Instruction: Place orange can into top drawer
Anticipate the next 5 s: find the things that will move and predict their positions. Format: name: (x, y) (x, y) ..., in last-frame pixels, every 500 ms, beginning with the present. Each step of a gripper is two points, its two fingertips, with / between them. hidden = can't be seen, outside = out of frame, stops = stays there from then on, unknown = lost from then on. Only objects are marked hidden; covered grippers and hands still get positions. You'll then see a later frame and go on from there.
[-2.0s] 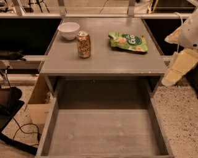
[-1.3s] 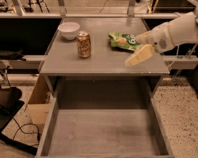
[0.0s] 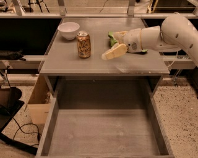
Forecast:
orange can: (84, 45) (84, 45) (84, 45) (83, 45) (81, 46) (81, 46) (85, 43) (91, 47) (99, 62) (103, 88) (100, 102)
robot gripper: (103, 58)/(113, 34) (93, 52)/(103, 29) (82, 46)/(93, 24) (76, 48)/(86, 31) (71, 50)/(79, 39) (71, 49)/(77, 40) (75, 47)/(80, 38) (80, 51)/(85, 41) (87, 68)/(92, 55) (91, 94)/(96, 81) (89, 108)/(95, 94)

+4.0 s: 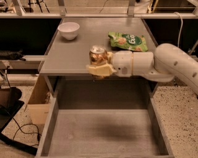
orange can: (99, 62) (103, 88) (100, 102) (96, 108) (93, 109) (93, 112) (93, 114) (94, 114) stops
robot gripper: (87, 68)/(92, 55) (91, 94)/(96, 81) (89, 108)/(95, 94) (86, 114)/(92, 100) (84, 114)/(90, 101) (84, 117)/(90, 104) (85, 118)/(90, 105) (85, 120)/(90, 104) (86, 126)/(92, 101) (86, 131)/(93, 99) (88, 132)/(93, 97)

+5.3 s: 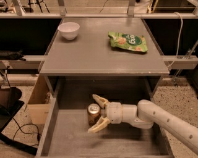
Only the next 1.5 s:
robot gripper: (88, 131)/(93, 95) (99, 129)/(99, 91) (113, 126)/(106, 86) (137, 129)/(127, 85)

